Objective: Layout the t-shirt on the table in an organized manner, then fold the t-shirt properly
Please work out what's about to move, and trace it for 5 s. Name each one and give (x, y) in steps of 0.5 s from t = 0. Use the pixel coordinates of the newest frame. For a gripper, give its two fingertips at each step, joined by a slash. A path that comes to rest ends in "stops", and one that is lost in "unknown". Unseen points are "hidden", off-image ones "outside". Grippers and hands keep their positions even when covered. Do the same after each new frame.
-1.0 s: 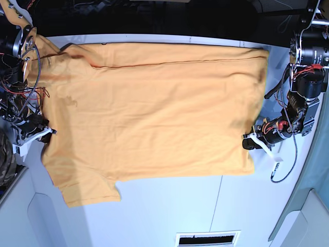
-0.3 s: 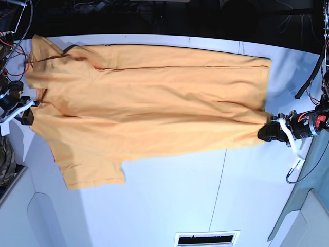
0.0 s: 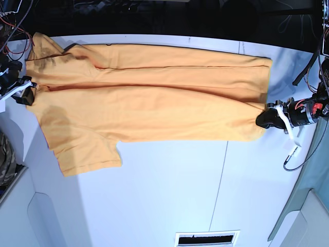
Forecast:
orange t-shirt: (141, 96) (141, 96) (141, 96) (142, 93) (144, 82) (145, 76) (147, 77) (146, 74) (145, 75) (139, 76) (121, 81)
robot's left gripper: (256, 124)/(255, 123) (253, 122)/(252, 121) (253, 122)/(252, 121) (253, 126)/(253, 126) (260, 96)/(259, 95) (257, 78)/(248, 70) (286, 104)/(277, 99) (280, 92)/(268, 89) (267, 77)/(256, 75) (251, 83)/(249, 82) (190, 86)/(188, 84)
robot's right gripper: (33, 107)/(28, 106) (29, 152)/(18, 147) (71, 144)/(60, 141) (65, 157)/(65, 157) (62, 101)/(62, 101) (79, 69)/(69, 71) (57, 75)/(43, 77) (73, 75)/(73, 75) (78, 69)/(78, 69) (78, 72)/(78, 72) (78, 72)/(78, 72)

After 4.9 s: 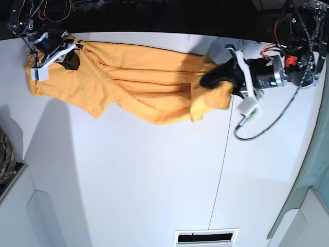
orange t-shirt: (124, 81) (107, 81) (108, 80) (113, 81) (117, 84) (116, 98) (146, 95) (143, 94) (145, 100) (156, 98) (161, 95)
robot's left gripper: (209, 88)/(207, 85) (148, 83)/(135, 70) (129, 98)/(116, 83) (159, 118)/(145, 107) (221, 101)/(207, 94) (219, 78)/(205, 73) (221, 81)/(208, 76) (187, 79)/(187, 78) (165, 61)/(164, 60) (191, 119)/(191, 118) (223, 124)/(222, 124)
robot's right gripper: (78, 72)/(78, 72) (79, 73)/(79, 73) (45, 91)/(34, 89) (44, 74)/(31, 69) (48, 81)/(48, 81) (63, 127)/(61, 127) (177, 86)/(161, 98) (115, 152)/(115, 152) (130, 134)/(130, 134) (133, 87)/(133, 87) (100, 93)/(100, 93)

